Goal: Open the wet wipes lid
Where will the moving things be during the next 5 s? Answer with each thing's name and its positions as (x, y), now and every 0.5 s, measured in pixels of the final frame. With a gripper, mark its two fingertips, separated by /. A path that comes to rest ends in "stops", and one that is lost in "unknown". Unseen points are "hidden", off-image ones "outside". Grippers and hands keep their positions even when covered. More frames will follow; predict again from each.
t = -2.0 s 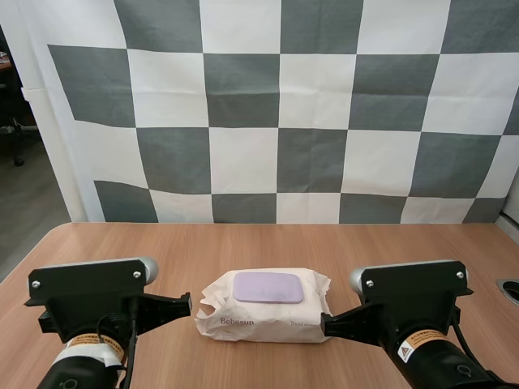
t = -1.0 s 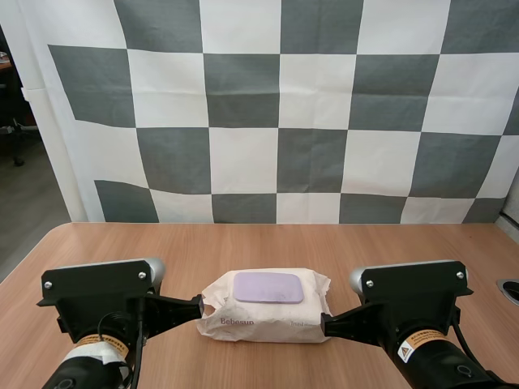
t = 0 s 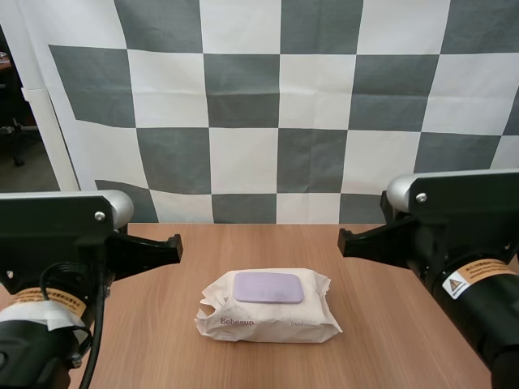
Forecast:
robot's left gripper: (123, 207)/(123, 207) (112, 216)/(112, 216) (161, 259)/(161, 259) (184, 295)/(213, 319) (205, 315)/(235, 343) (233, 306)/(254, 332) (245, 314)/(246, 318) stops
robot's right gripper: (390, 198)/(390, 198) (409, 169)/(409, 169) (358, 266)/(358, 266) (342, 284)/(381, 251) (339, 288)/(377, 254) (321, 294)/(353, 260) (302, 310)/(321, 270) (296, 309)/(305, 267) (281, 305)/(286, 265) (289, 296)/(290, 280) (286, 288)/(287, 279)

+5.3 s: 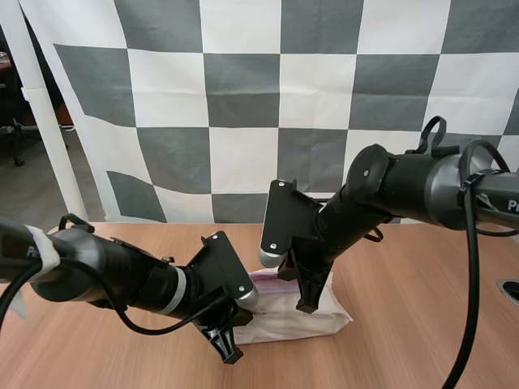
robot's left gripper: (247, 319)/(248, 321) (247, 319)/(248, 322) (245, 317)/(246, 320) (245, 317)/(246, 319) (240, 280)/(255, 318) (248, 242)/(259, 292) (256, 217)/(257, 218) (186, 185)/(186, 185) (150, 239)/(150, 239) (151, 250)/(151, 250) (141, 280)/(141, 280)
robot's right gripper: (284, 274)/(284, 273) (284, 253)/(284, 252) (282, 281)/(282, 281) (286, 244)/(286, 244) (336, 223)/(336, 223) (363, 184)/(363, 184) (372, 178)/(372, 178) (383, 189)/(383, 189) (369, 227)/(369, 227) (368, 253)/(368, 253) (372, 287)/(372, 287)

